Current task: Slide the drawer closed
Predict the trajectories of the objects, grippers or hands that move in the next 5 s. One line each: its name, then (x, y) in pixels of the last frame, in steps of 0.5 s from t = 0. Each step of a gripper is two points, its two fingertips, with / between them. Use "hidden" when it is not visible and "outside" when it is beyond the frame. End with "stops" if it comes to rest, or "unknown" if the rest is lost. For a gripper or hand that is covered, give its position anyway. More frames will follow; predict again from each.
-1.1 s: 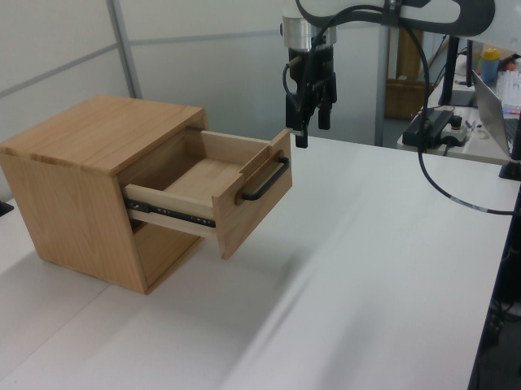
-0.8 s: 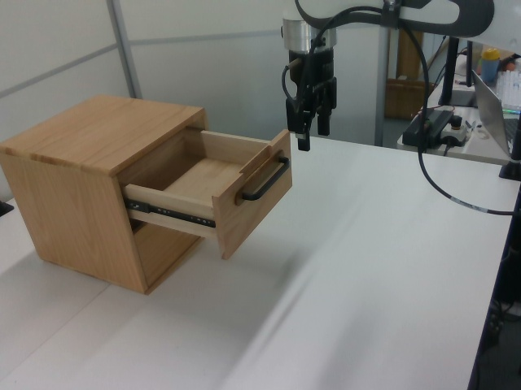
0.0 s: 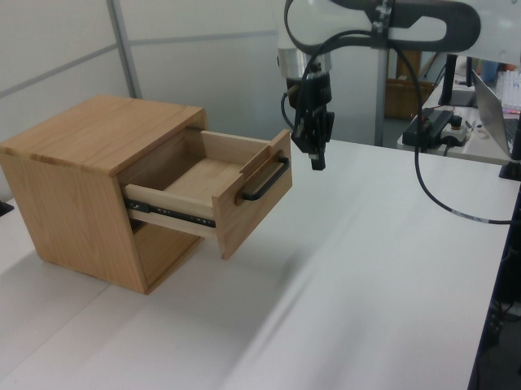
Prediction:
wooden drawer with black handle: (217, 187) (217, 187) (216, 187) (197, 182) (171, 176) (151, 172) (139, 169) stops
gripper: (319, 167)/(319, 167) (306, 193)/(306, 193) (284, 203)/(284, 203) (264, 203)/(264, 204) (231, 195)/(230, 195) (204, 187)/(204, 187) (184, 182)/(184, 182) (181, 182)/(181, 182) (229, 185)/(228, 185) (272, 163)/(272, 163) (304, 144)/(299, 149)

